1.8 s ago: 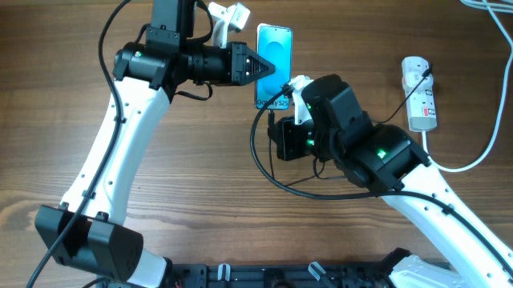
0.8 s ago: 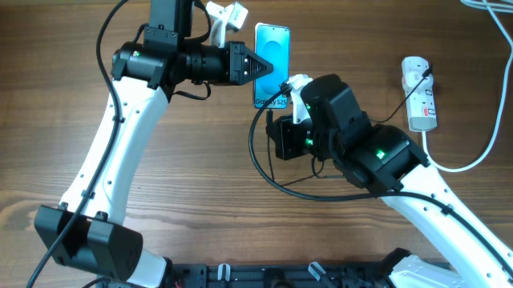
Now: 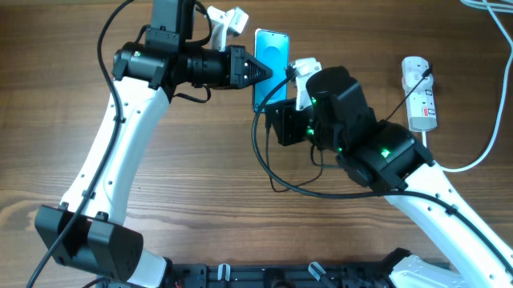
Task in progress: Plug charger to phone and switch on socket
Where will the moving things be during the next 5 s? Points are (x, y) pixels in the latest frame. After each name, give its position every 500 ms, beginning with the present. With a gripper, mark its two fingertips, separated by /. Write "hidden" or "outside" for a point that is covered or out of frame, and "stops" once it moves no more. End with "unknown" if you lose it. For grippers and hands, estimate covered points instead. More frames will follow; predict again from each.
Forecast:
blue-screen smartphone: (270, 70) (261, 79) (262, 105) (267, 111) (266, 113) (264, 117) stops
robot's left gripper: (269, 73)/(270, 73) (250, 75)/(250, 75) (267, 112)/(267, 111) (269, 116)/(269, 116) (267, 114)/(269, 113) (259, 117)/(271, 116) (244, 121)/(265, 120) (202, 79)/(241, 75) (179, 72)/(223, 68) stops
robot's right gripper: (267, 108)/(277, 106) (259, 133)/(299, 125) (267, 145)/(308, 144) (266, 144)/(307, 146) (266, 144)/(307, 146) (266, 144)/(307, 146) (267, 145)/(308, 146) (292, 118)/(331, 130) (433, 77)/(461, 112) (459, 78)/(484, 111) (442, 89)/(471, 115)

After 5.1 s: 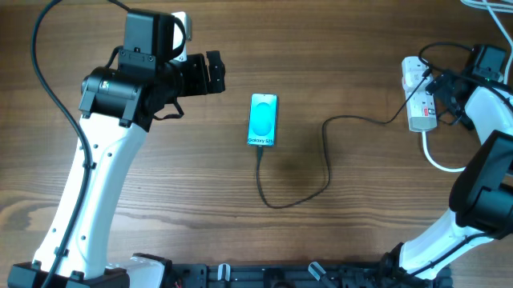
robot's right gripper: (440, 89)/(470, 114) (434, 94)/(461, 118) (433, 91)/(460, 116) (431, 90)/(457, 115) (431, 91)/(456, 115) (430, 91)/(456, 116) (428, 92)/(454, 117) (435, 87)/(462, 114) (438, 95)/(467, 127) (413, 139)/(447, 167) (408, 152)/(442, 180)

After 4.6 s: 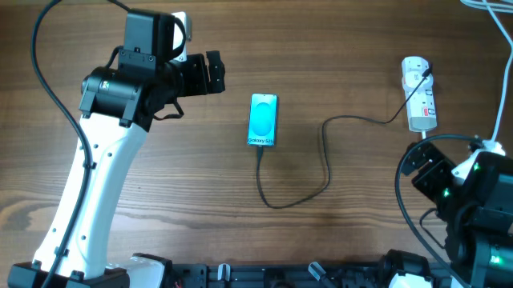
robot's right gripper: (411, 148)/(446, 176) (408, 152)/(442, 180) (403, 148)/(441, 173) (377, 147)/(424, 146) (362, 149)/(410, 137) (358, 150)/(404, 139) (364, 147)/(410, 140) stops

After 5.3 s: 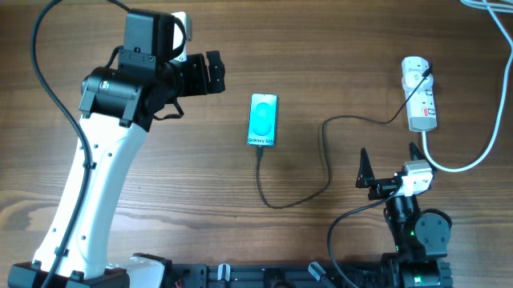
robot's left gripper: (179, 73)/(223, 69) (179, 73)/(223, 69) (159, 100)/(203, 95) (137, 144)/(180, 139) (138, 156)/(181, 158) (133, 142)/(178, 148) (127, 141)/(170, 144) (126, 148)/(168, 146) (124, 155)/(167, 151) stops

